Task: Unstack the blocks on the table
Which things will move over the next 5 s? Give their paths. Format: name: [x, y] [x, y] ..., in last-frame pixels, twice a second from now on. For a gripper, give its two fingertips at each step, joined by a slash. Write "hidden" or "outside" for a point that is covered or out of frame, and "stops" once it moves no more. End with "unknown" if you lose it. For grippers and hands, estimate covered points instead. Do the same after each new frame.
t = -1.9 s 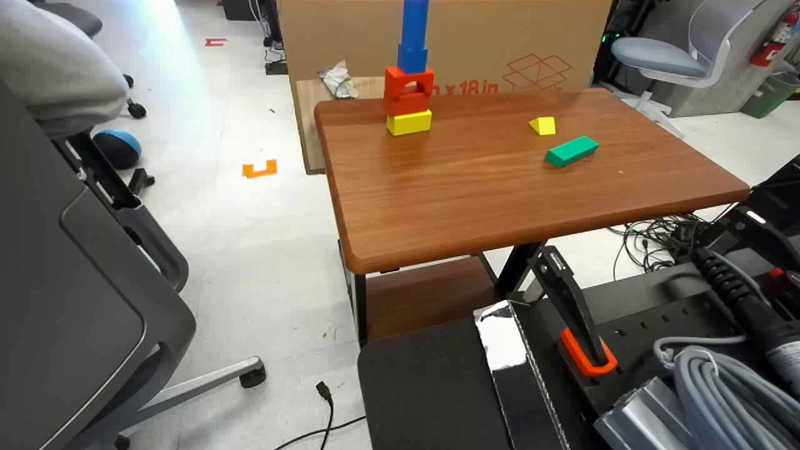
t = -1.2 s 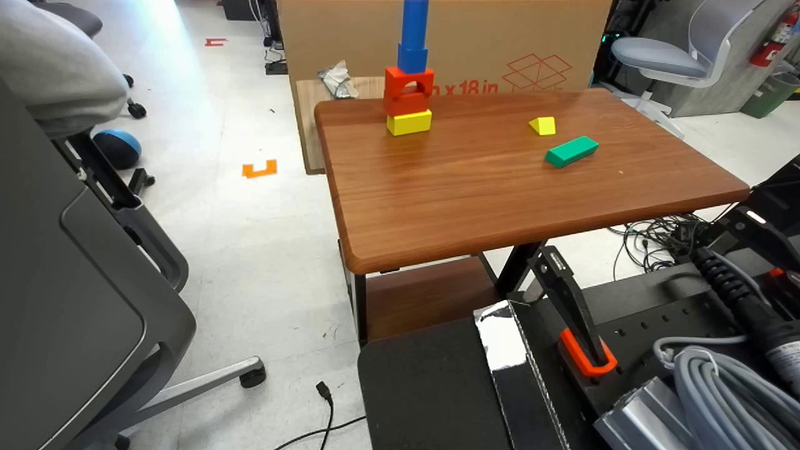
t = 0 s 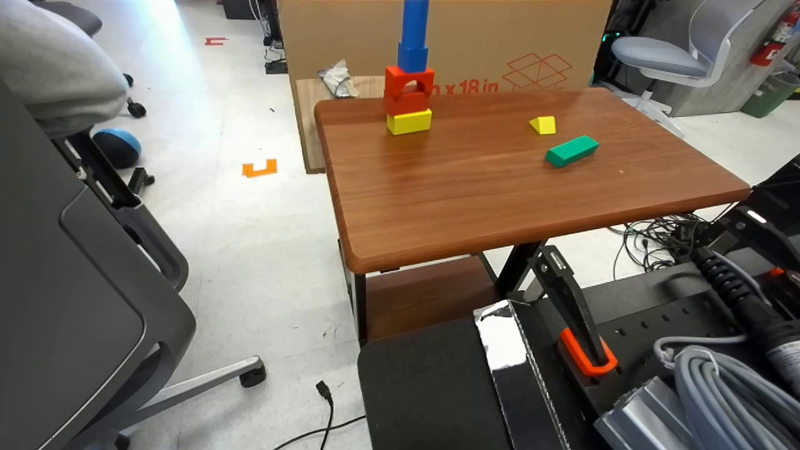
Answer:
blue cylinder block: [415, 22] [415, 22] [415, 22] [415, 22] [415, 22] [415, 22] [415, 22] [415, 22] [415, 22] [410, 4] hidden
gripper: outside outside outside outside outside outside outside outside [432, 2]/[410, 10] outside outside

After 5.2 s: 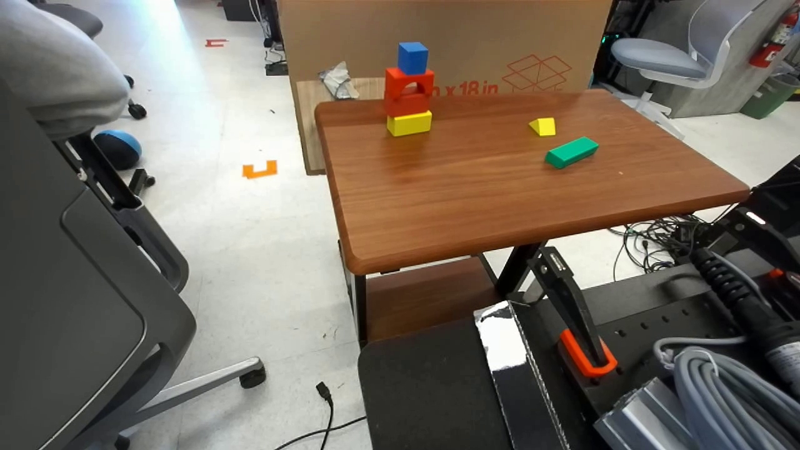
blue cylinder block: hidden hidden [614, 26] [591, 78] [577, 91] stops
gripper: outside outside [629, 18]/[615, 21] [603, 73]/[591, 76] [588, 86]/[578, 89] [592, 74]/[572, 80] outside outside outside outside outside

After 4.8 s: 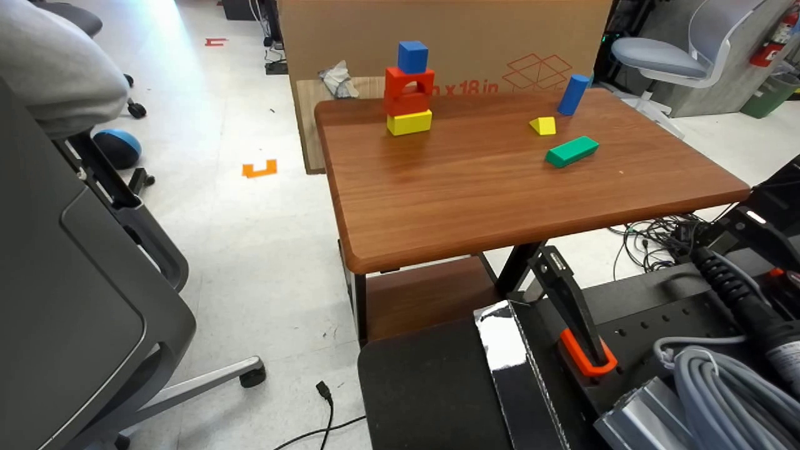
blue cube block: [412, 58] [412, 58] [412, 58] [412, 58] [434, 38] [461, 14] [487, 34] [494, 71] [497, 103] [501, 110] [503, 101]
gripper: outside [476, 3]/[422, 20] [452, 22]/[402, 37] [434, 46]/[399, 58] [421, 47]/[404, 53] [462, 4]/[444, 9] [504, 27]/[488, 31] [503, 69]/[488, 74] [507, 101]/[493, 106] [511, 106]/[497, 112] [514, 94]/[500, 101]

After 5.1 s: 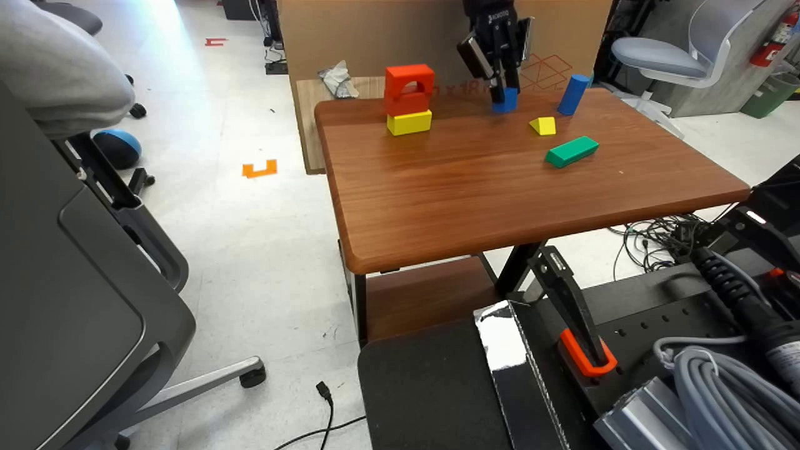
gray office chair: [78, 281] [78, 279] [76, 274] [73, 267] [71, 267] [70, 270] [69, 272] [70, 269] [70, 268] [64, 268] [60, 257]
gripper: [514, 95]/[501, 102] [516, 105]/[503, 112] [514, 77]/[489, 91] outside outside/[380, 10] [425, 35]/[372, 58] [465, 61]/[412, 89] [483, 62]/[429, 89] [482, 62]/[426, 83] [459, 67]/[405, 86] [448, 68]/[394, 85]

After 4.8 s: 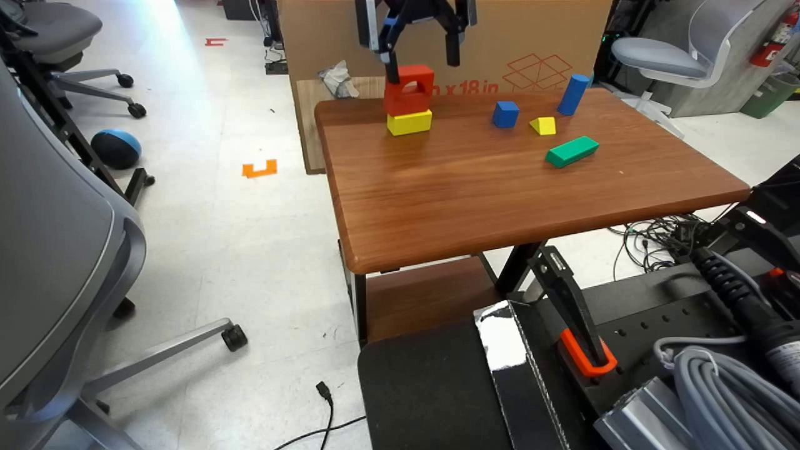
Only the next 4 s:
red-orange arch block: [409, 81] [411, 80] [419, 79] [428, 81] [462, 120] [495, 159] [498, 165] stops
gray office chair: [60, 265] [61, 245] [61, 241] [61, 238] [62, 238] [62, 239] [64, 233] [69, 230] [76, 230]
gripper: [452, 66]/[398, 84] [439, 82]/[399, 95] [435, 80]/[399, 94] [455, 82]/[418, 99] [496, 120]/[461, 140] [525, 156]/[491, 176] [530, 157]/[487, 184] [506, 108]/[457, 137] outside

